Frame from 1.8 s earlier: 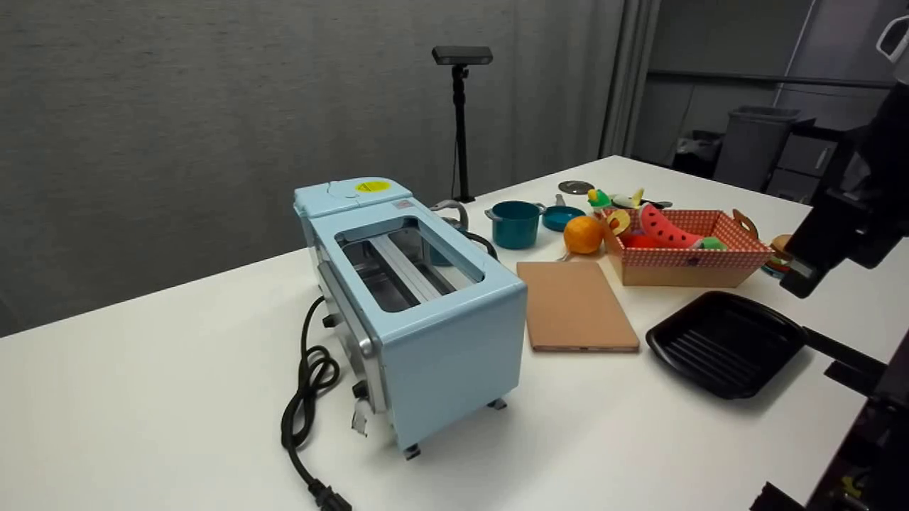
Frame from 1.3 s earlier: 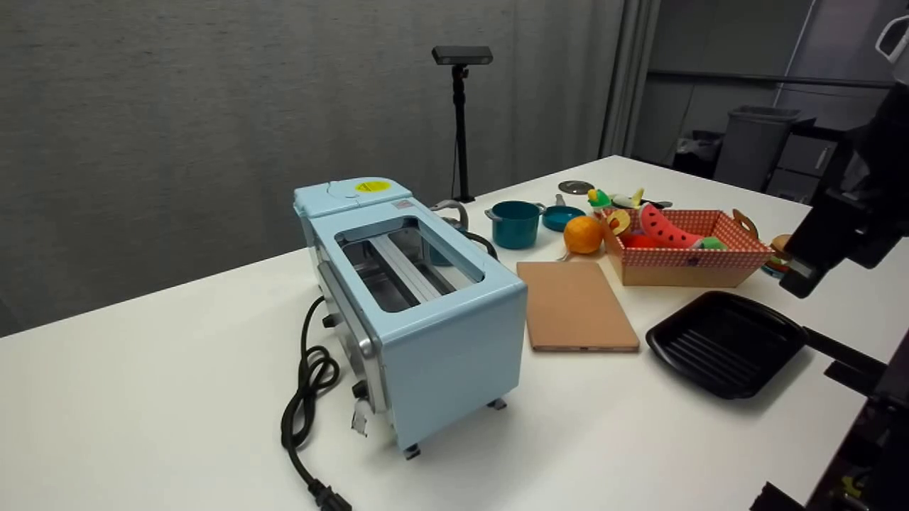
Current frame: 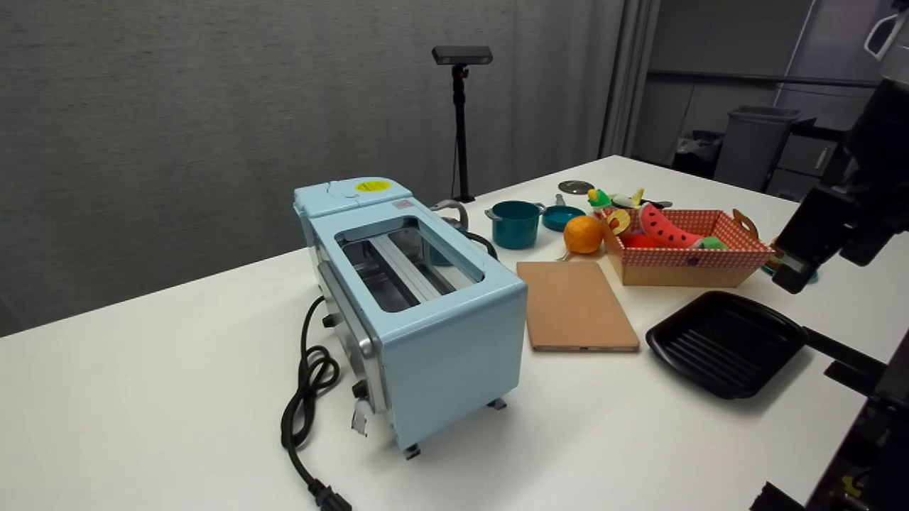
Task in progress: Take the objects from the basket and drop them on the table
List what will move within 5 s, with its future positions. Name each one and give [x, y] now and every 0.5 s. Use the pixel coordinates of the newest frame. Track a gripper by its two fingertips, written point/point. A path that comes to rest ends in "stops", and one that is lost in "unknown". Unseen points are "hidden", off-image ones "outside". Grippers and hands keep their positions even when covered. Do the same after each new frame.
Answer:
gripper: [850, 259]/[787, 284] [849, 254]/[786, 279] [842, 226]/[775, 242] [835, 198]/[766, 201] [825, 186]/[758, 180] [796, 185]/[734, 177] [758, 185]/[700, 176] [741, 196]/[686, 187] [729, 203]/[676, 195] [729, 195]/[678, 188] [719, 213]/[669, 208]

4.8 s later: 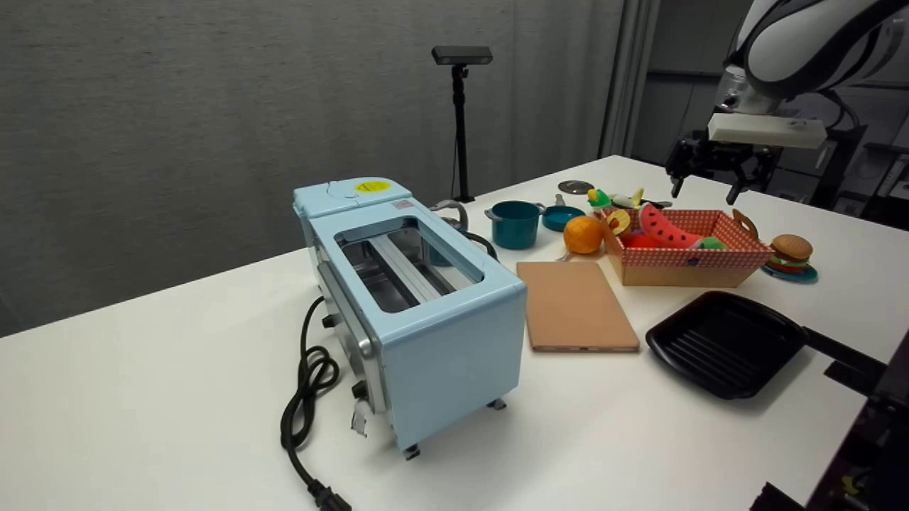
watermelon slice plush: [668, 231] [668, 231] [668, 231] [668, 231] [668, 231] [667, 233] [665, 237] [669, 228] [673, 172] [676, 124] [653, 117]
purple plush fruit: [641, 229] [641, 229] [641, 229] [641, 229] [641, 229] [643, 230] [643, 234] [642, 225] [648, 179] [646, 135] [626, 129]
gripper: [727, 202]/[676, 196] [703, 223]/[654, 219] [689, 218]/[642, 214] [687, 225]/[641, 221] [681, 230]/[635, 225] [681, 237]/[635, 232] [673, 246]/[639, 243] [656, 237]/[644, 236] [660, 177]/[652, 176] [665, 125]/[657, 124] [643, 120]/[634, 119]

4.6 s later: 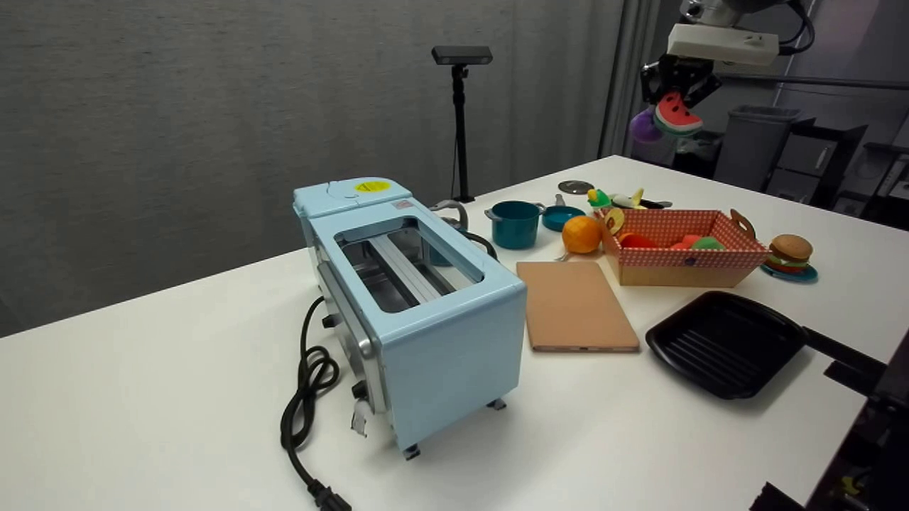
watermelon slice plush: [676, 115] [647, 118] [618, 121] [593, 130] [585, 165] [576, 197] [565, 199] [553, 200] stops
purple plush fruit: [646, 126] [620, 129] [594, 132] [572, 143] [562, 182] [552, 219] stops
gripper: [661, 122]/[653, 121] [639, 119]/[630, 118] [608, 125]/[601, 124] [581, 133]/[573, 133] [585, 130]/[564, 130] [680, 139]/[630, 138] [769, 150]/[709, 149] stops

